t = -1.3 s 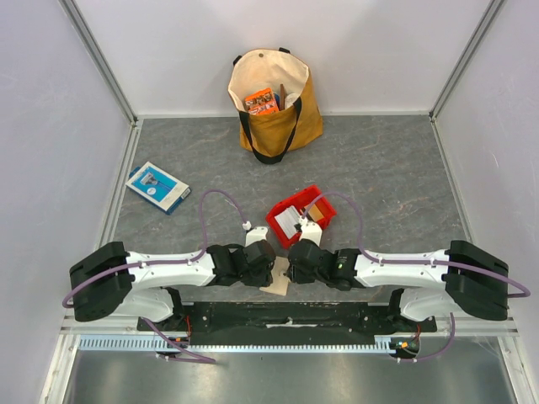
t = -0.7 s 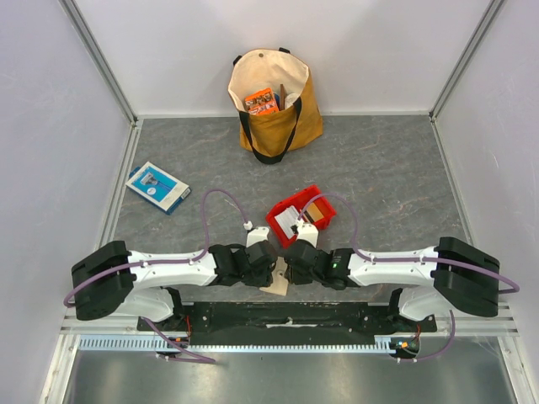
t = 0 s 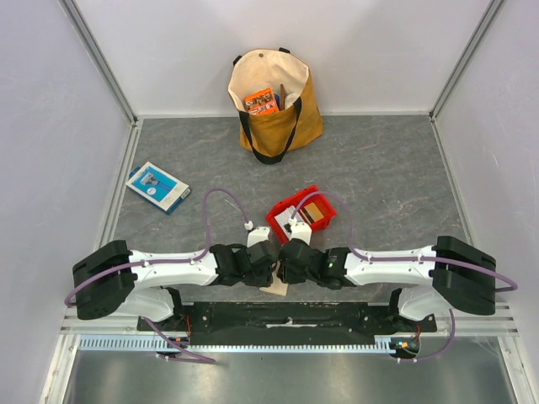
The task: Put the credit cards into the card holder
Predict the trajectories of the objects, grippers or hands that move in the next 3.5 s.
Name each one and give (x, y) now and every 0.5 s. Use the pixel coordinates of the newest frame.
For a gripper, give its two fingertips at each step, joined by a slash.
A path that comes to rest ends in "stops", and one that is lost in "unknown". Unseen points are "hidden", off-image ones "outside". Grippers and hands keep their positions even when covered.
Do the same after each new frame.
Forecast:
robot's left gripper: (264, 280)/(271, 281) (264, 280)/(271, 281) (263, 280)/(271, 281) (263, 281)/(270, 281) (263, 280)/(270, 281) (248, 272)/(273, 273) (220, 240)/(244, 233) (218, 245)/(241, 238)
robot's right gripper: (279, 274)/(281, 273) (280, 274)/(281, 274) (281, 274)/(281, 274) (281, 274)/(281, 274) (282, 275)/(282, 275) (280, 251)/(294, 249) (344, 207)/(370, 216) (385, 208)/(410, 222)

